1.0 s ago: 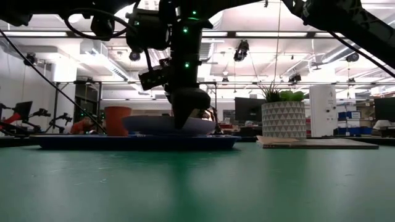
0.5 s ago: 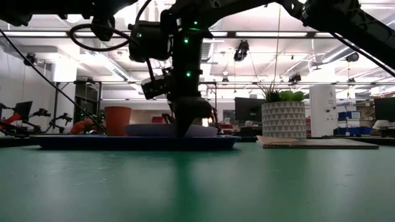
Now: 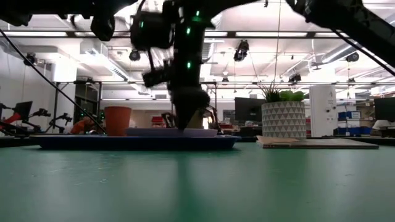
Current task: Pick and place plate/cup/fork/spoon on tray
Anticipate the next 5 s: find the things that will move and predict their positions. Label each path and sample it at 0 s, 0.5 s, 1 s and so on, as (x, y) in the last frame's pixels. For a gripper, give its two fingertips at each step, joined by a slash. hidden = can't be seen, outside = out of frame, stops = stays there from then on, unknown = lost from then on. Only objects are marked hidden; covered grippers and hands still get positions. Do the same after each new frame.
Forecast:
robot's left gripper: outside (138, 3)/(138, 3) (140, 27)/(140, 27) (144, 94)/(144, 94) (163, 124)/(163, 124) (165, 135)/(165, 135) (175, 62)/(175, 62) outside (93, 17)/(93, 17) (91, 13)/(91, 13) (96, 28)/(96, 28)
robot's right gripper: (178, 98)/(177, 95) (201, 53)/(200, 53) (198, 17)/(199, 19) (204, 23)/(205, 26) (216, 19)/(216, 22) (224, 17)/(223, 20) (225, 21)/(224, 24) (230, 9)/(228, 11) outside/(238, 1) outside outside

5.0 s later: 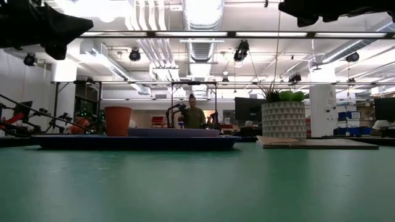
robot's left gripper: (96, 28)/(96, 28) (97, 31)/(97, 31) (97, 53)/(97, 53) (98, 58)/(98, 58) (99, 65)/(99, 65) (99, 73)/(99, 73) (99, 79)/(99, 79) (99, 85)/(99, 85) (98, 90)/(98, 90) (98, 95)/(98, 95) (97, 100)/(97, 100)
robot's right gripper: outside outside outside (332, 2)/(327, 4) (320, 19)/(317, 22) (318, 22)/(315, 26) stops

